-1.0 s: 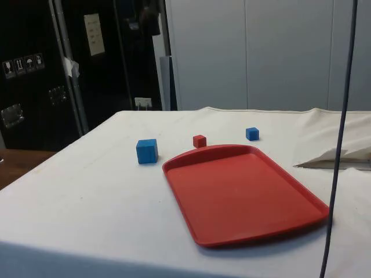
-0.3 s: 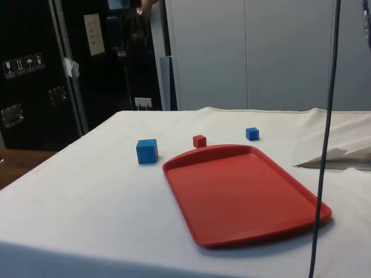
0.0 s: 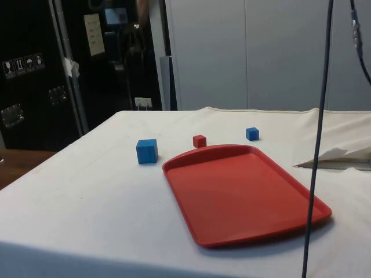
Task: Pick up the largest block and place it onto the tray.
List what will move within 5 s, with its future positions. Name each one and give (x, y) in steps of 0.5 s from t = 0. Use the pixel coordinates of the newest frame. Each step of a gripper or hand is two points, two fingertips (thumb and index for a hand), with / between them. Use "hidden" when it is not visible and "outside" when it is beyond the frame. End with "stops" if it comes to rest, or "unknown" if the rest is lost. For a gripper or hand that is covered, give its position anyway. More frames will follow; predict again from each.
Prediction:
large blue cube: (147, 151) (147, 151) (147, 151) (147, 151) (147, 151) (147, 151) (147, 151) (146, 150) (144, 132) (146, 115) (156, 112)
black robot gripper: (120, 77)/(137, 72) (121, 97)/(136, 89) (130, 115)/(140, 104) (133, 134)/(140, 120) (141, 147)/(146, 133) (143, 156)/(147, 142) (143, 156)/(146, 145) (142, 154)/(146, 145) (140, 136)/(143, 127) (141, 118)/(144, 111) (153, 115)/(154, 108)

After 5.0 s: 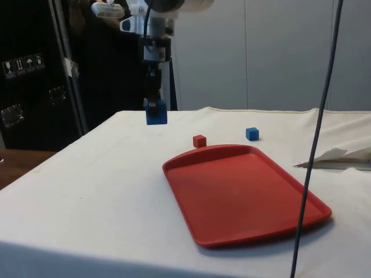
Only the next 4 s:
large blue cube: (156, 112) (171, 119) (189, 137) (208, 157) (213, 168) stops
black robot gripper: (153, 115)/(154, 108) (168, 122)/(168, 114) (188, 141)/(186, 132) (208, 162)/(204, 151) (213, 172)/(208, 160) (213, 171)/(207, 156) (200, 159)/(195, 144) (174, 139)/(172, 125) (151, 126)/(151, 113)
human hand with wristwatch: outside (55, 20)/(51, 23) (97, 97)/(104, 103) (46, 116)/(54, 123) outside outside outside outside outside

